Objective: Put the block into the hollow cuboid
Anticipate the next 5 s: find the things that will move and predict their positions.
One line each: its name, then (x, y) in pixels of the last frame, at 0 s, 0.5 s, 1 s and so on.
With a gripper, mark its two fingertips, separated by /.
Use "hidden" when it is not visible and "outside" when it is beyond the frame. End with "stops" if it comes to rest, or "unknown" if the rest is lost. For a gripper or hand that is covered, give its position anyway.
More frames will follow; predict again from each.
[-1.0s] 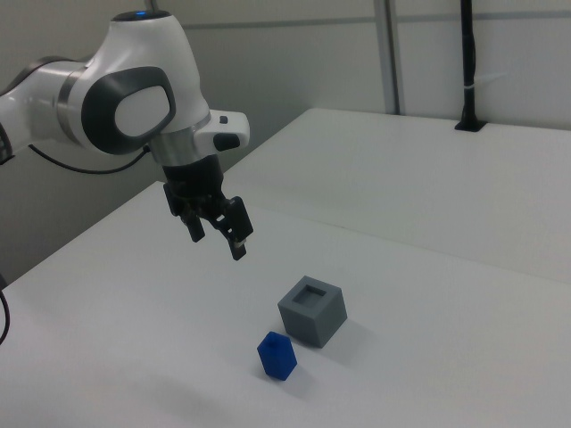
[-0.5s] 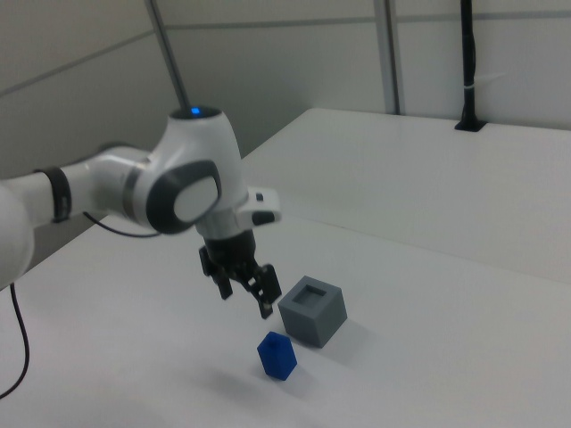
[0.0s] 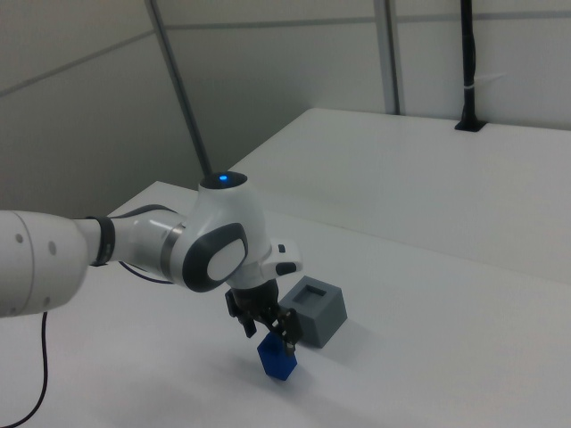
blue block: (277, 356) (277, 327) (277, 298) (281, 281) (292, 282) (303, 283) (306, 285) (306, 287) (306, 287) (307, 285) (308, 283)
gripper: (290, 352)/(255, 335) (288, 357)/(259, 349) (277, 330)/(256, 325) (299, 274)/(279, 268) (315, 278)/(296, 271) (315, 283)/(296, 275) (315, 284)/(297, 277) (314, 289)/(295, 282) (314, 289)/(294, 282) (314, 288)/(294, 282) (318, 283)/(298, 277)

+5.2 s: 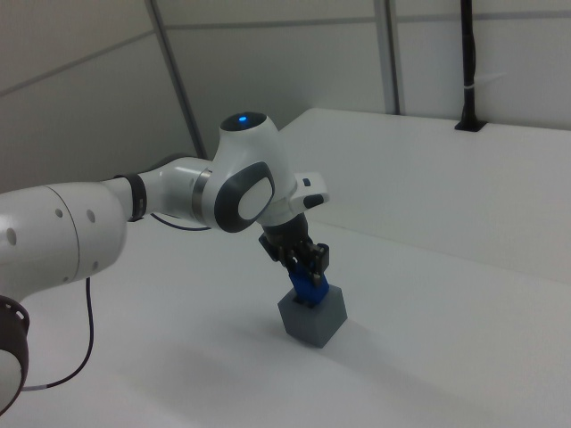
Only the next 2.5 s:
gripper: (318, 283)/(298, 277) (315, 284)/(296, 277) (314, 289)/(293, 281) (301, 269)/(266, 255) (273, 244)/(236, 230) (264, 243)/(227, 228)

